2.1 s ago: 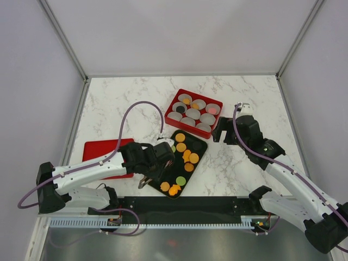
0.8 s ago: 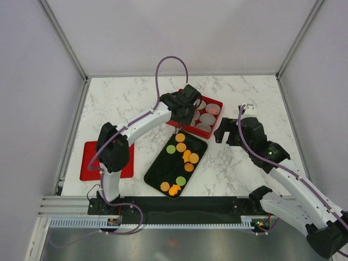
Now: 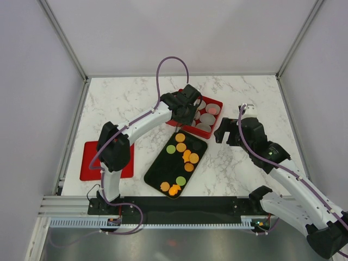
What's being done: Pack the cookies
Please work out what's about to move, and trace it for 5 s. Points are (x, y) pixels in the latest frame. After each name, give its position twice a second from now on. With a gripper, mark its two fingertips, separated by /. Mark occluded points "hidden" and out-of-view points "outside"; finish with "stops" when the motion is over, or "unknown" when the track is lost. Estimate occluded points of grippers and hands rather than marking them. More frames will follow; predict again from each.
metal tongs: (186, 121) (184, 112) (162, 145) (161, 152) (161, 159) (160, 162) (160, 162) (161, 156) (178, 136) (189, 130) (197, 126)
green round cookie: (171, 149) (171, 149) (171, 149) (171, 149) (171, 149) hidden (171, 148) (173, 141) (191, 119) (200, 118) (207, 119)
robot's left gripper: (181, 121)/(189, 124) (178, 112)/(187, 115) (156, 144)/(165, 147) (155, 157)/(164, 161) (154, 160)/(164, 164) (154, 160)/(164, 164) (155, 161)/(162, 164) (155, 157)/(161, 160) (177, 132)/(183, 134) (190, 128)/(196, 130) (193, 128)/(199, 130)
robot's right gripper: (215, 132)/(234, 133) (215, 131)/(234, 132) (213, 131)/(232, 131) (211, 130)/(230, 130) (211, 130)/(230, 130) (211, 130)/(229, 129) (211, 130)/(229, 129) (211, 129)/(230, 129) (214, 128)/(233, 128) (225, 126)/(245, 128) (227, 129)/(247, 131)

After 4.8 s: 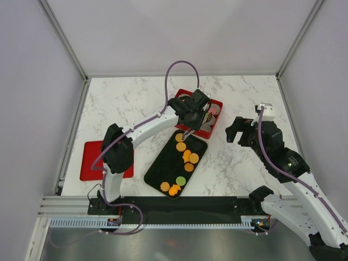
metal tongs: (197, 126) (197, 126) (194, 121) (174, 142) (166, 154) (166, 157) (168, 158) (168, 156) (170, 146) (174, 120) (168, 118)
orange round cookie: (181, 147) (181, 147) (181, 147) (181, 147) (181, 147) (181, 147) (181, 147) (181, 145) (184, 132) (184, 104) hidden
robot's left gripper: (193, 127)/(198, 129) (192, 126)/(200, 129) (190, 121)/(199, 124) (167, 138)/(175, 142) (159, 154)/(168, 159) (161, 155)/(170, 160) (163, 156)/(171, 161) (165, 155)/(171, 159) (165, 145)/(172, 148) (169, 122)/(176, 123) (162, 121)/(169, 123)
robot's right gripper: (227, 129)/(247, 130) (227, 129)/(247, 131) (225, 129)/(245, 131) (217, 127)/(236, 128) (214, 130)/(233, 130) (214, 130)/(233, 130) (214, 129)/(233, 130) (214, 129)/(233, 130) (214, 130)/(233, 131) (210, 133)/(229, 132) (209, 131)/(228, 130)

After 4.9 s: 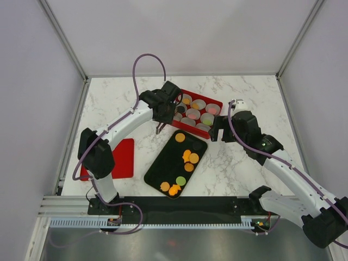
metal tongs: (168, 118) (168, 120) (168, 121) (168, 121) (168, 119) (167, 119) (166, 130) (170, 147) (172, 147) (172, 147) (175, 138)
robot's left gripper: (162, 121)/(169, 123) (162, 122)/(168, 124) (161, 123)/(169, 125) (160, 122)/(169, 124) (160, 121)/(169, 123) (160, 120)/(169, 123) (161, 131)/(170, 135) (163, 147)/(172, 151) (165, 148)/(174, 152) (167, 147)/(173, 150) (166, 142)/(172, 145)

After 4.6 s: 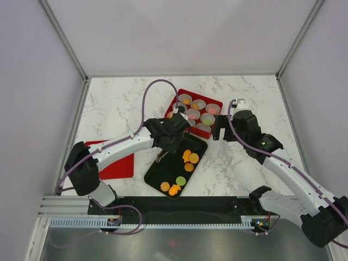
metal tongs: (172, 146) (176, 135) (180, 124) (180, 126) (179, 127) (179, 128) (179, 128) (179, 128) (177, 127) (167, 155) (166, 164)
orange round cookie: hidden hidden (191, 113) (190, 116) (189, 118) (189, 119) stops
robot's left gripper: (166, 146)/(173, 149) (169, 132)/(175, 135) (176, 124)/(182, 127) (175, 126)/(181, 129) (174, 128)/(180, 130) (173, 128)/(181, 131) (173, 128)/(181, 131) (173, 128)/(182, 131) (170, 125)/(179, 129) (162, 152)/(170, 157) (161, 163)/(169, 168)

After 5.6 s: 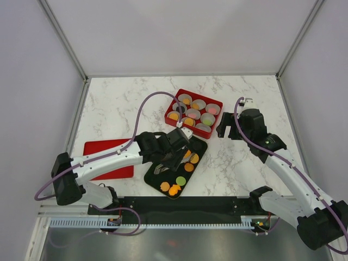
metal tongs: (174, 164) (173, 162) (171, 161) (175, 163) (167, 163) (166, 161) (168, 163) (168, 165) (165, 165) (166, 163) (167, 161)
small orange swirl cookie: (187, 153) (187, 153) (187, 153) (186, 154) (181, 154) (181, 154) (181, 153) stops
robot's left gripper: (169, 160)/(177, 166) (167, 158)/(176, 163) (167, 158)/(175, 163) (170, 160)/(178, 165) (162, 159)/(170, 164) (161, 158)/(170, 163) (163, 161)/(171, 165) (162, 164)/(170, 168) (158, 164)/(166, 169) (162, 159)/(171, 164) (163, 159)/(171, 163)

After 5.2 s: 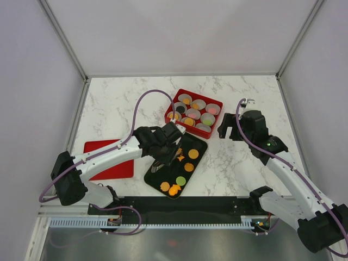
metal tongs: (167, 160) (168, 158) (172, 150) (178, 141) (187, 128) (192, 129) (193, 131) (194, 132) (195, 133) (194, 132) (194, 130)
small orange swirl cookie: (179, 151) (180, 150) (186, 140) (190, 129) (197, 118) (202, 121) (203, 124) (204, 125) (204, 127) stops
orange fish-shaped cookie: (181, 157) (181, 156) (189, 145) (194, 137) (201, 124) (205, 127) stops
robot's left gripper: (163, 159)/(170, 163) (164, 158)/(169, 161) (169, 148)/(175, 151) (173, 143)/(178, 146) (183, 128)/(189, 130) (188, 129)/(193, 132) (189, 132)/(194, 134) (189, 133)/(195, 136) (188, 132)/(196, 136) (187, 132)/(195, 136) (185, 126)/(194, 131)

